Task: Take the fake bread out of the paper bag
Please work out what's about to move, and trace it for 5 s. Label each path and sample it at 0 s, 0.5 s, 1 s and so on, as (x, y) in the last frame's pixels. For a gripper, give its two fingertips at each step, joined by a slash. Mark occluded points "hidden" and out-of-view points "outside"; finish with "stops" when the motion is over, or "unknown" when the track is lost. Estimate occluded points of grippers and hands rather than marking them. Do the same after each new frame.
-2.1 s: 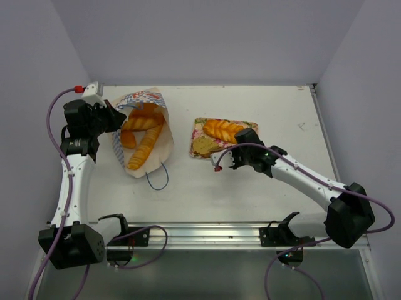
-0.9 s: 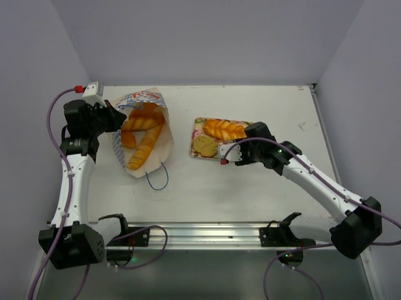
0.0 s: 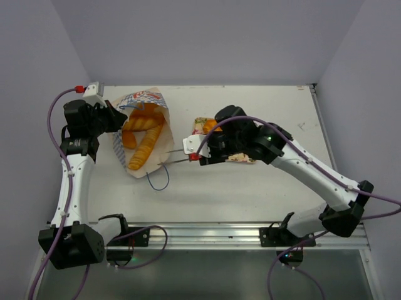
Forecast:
small oval bread roll: (128, 138) (130, 138) (130, 139) (130, 139) (130, 139) (130, 139) (130, 139) (131, 140) (134, 141) (145, 143) (166, 152)
metal tongs: (191, 156) (163, 147) (155, 146) (154, 146) (154, 146) (153, 146) (151, 146) (154, 146) (160, 146) (175, 146) (200, 151)
robot's right gripper: (203, 157)/(201, 147) (163, 151)/(161, 142) (160, 148)/(158, 140) (160, 151)/(158, 142) (160, 151)/(158, 142) (160, 151)/(158, 142) (159, 149)/(158, 142) (161, 146)/(159, 141) (170, 147)/(169, 140) (189, 148)/(188, 141) (215, 155)/(215, 148)

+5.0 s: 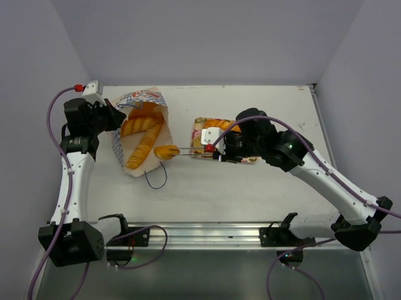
small oval bread roll: (167, 152) (187, 146) (215, 131) (223, 140) (229, 148) (232, 151) (236, 150) stops
metal tongs: (200, 151) (223, 150) (254, 143) (263, 149) (267, 157) (270, 158) (275, 157) (279, 155) (282, 153) (254, 155) (210, 158)
robot's right gripper: (215, 155)/(215, 148) (236, 156)/(238, 149) (258, 144)/(261, 140) (264, 154)/(267, 151) (267, 161)/(271, 158) (269, 163)/(272, 161) (275, 161)/(278, 161) (277, 162)/(281, 162) (282, 156)/(287, 156) (283, 147)/(287, 146) (235, 149)/(236, 143)

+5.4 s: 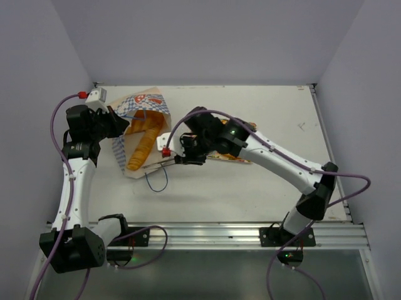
checkered paper bag: (142, 131) (143, 131) (143, 131) (143, 131) (143, 131) (142, 131) (141, 131) (139, 131) (135, 131) (134, 129) (134, 127)
long baguette: (145, 145) (145, 145) (145, 146) (145, 146) (146, 146) (145, 146) (146, 141) (147, 137) (146, 134) (142, 131) (139, 125)
medium scored loaf: (140, 125) (140, 125) (140, 125) (140, 125) (140, 125) (140, 125) (139, 126) (138, 127) (136, 128) (134, 128) (133, 131)
orange bread piece: (145, 115) (145, 115) (145, 115) (145, 115) (145, 115) (145, 115) (145, 114) (145, 113) (145, 111) (145, 109) (146, 105)
metal tongs: (173, 161) (165, 163) (163, 165) (162, 163) (162, 160) (160, 161) (163, 155) (168, 149) (172, 142) (172, 137) (170, 126)
robot's left gripper: (128, 122)/(128, 122) (127, 122)/(127, 122) (127, 122)/(127, 122) (127, 122)/(127, 122) (127, 122)/(127, 122) (127, 122)/(127, 122) (127, 121)/(127, 121) (127, 119)/(127, 119) (126, 116)/(126, 116) (126, 114)/(126, 114) (125, 111)/(125, 111)
robot's right gripper: (184, 163)/(183, 156) (168, 160)/(167, 154) (169, 169)/(166, 160) (170, 167)/(166, 157) (168, 166)/(164, 156) (166, 164)/(164, 158) (170, 158)/(169, 154) (182, 152)/(182, 148) (183, 144)/(184, 140) (181, 139)/(182, 134) (182, 132)/(183, 127)

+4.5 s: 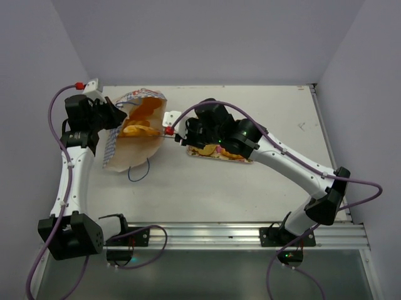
checkered paper bag: (134, 129) (134, 127) (139, 127) (139, 125) (139, 123) (140, 122) (138, 126) stops
long baguette: (142, 131) (138, 124) (130, 109) (140, 104) (164, 97) (192, 89) (202, 110) (199, 115) (204, 123) (213, 127) (217, 129)
orange bread piece: (145, 109) (146, 105) (142, 104) (134, 110) stops
metal tongs: (172, 136) (170, 125) (170, 112) (183, 107) (206, 106) (233, 105) (245, 121) (242, 127) (246, 132) (256, 135) (261, 137)
robot's left gripper: (126, 114)/(126, 114) (125, 111)/(125, 111) (124, 108)/(124, 108) (123, 107)/(123, 107) (121, 106)/(121, 106) (120, 107)/(120, 107) (120, 113)/(120, 113) stops
robot's right gripper: (182, 139)/(182, 134) (182, 131)/(183, 126) (179, 119)/(181, 114) (190, 118)/(191, 114) (217, 107)/(219, 101) (242, 107)/(245, 103) (248, 128)/(250, 126) (244, 133)/(246, 132) (247, 137)/(249, 137) (260, 137)/(262, 138) (261, 142)/(262, 143)

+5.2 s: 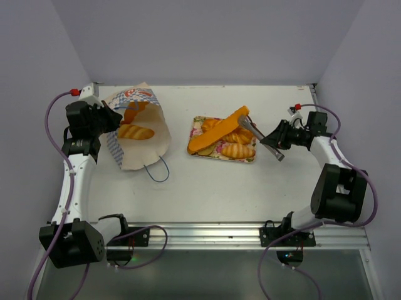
metal tongs: (261, 137) (263, 137) (265, 136) (258, 135) (234, 136) (209, 137) (173, 152) (160, 150) (156, 150) stops
robot's left gripper: (121, 115)/(121, 115) (121, 115)/(121, 115) (121, 115)/(121, 115) (122, 116)/(122, 116) (122, 116)/(122, 116) (122, 117)/(122, 117) (123, 118)/(123, 118) (124, 119)/(124, 119) (125, 120)/(125, 120) stops
robot's right gripper: (261, 142)/(262, 143) (263, 140)/(266, 142) (265, 139)/(269, 141) (267, 137)/(271, 139) (265, 134)/(269, 134) (220, 144)/(222, 137) (182, 159)/(182, 150) (176, 149)/(176, 141) (172, 148)/(170, 140) stops

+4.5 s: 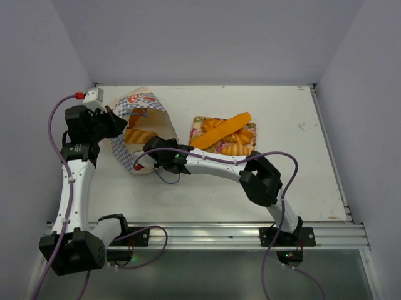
checkered paper bag: (142, 129) (142, 129) (143, 129) (143, 128) (145, 125) (147, 123) (145, 127) stops
medium scored loaf: (140, 136) (140, 136) (140, 136) (142, 138) (147, 142) (151, 144) (147, 144) (143, 144) (145, 145) stops
metal tongs: (155, 149) (154, 149) (154, 149) (157, 150) (165, 152) (171, 154) (168, 156) (166, 158) stops
robot's right gripper: (172, 148)/(170, 140) (172, 148)/(170, 139) (171, 147)/(169, 140) (172, 148)/(171, 142) (183, 152)/(182, 146) (187, 154)/(187, 149) (185, 159)/(184, 151) (181, 158)/(180, 150) (178, 163)/(176, 155) (177, 160)/(175, 152) (179, 160)/(177, 151)

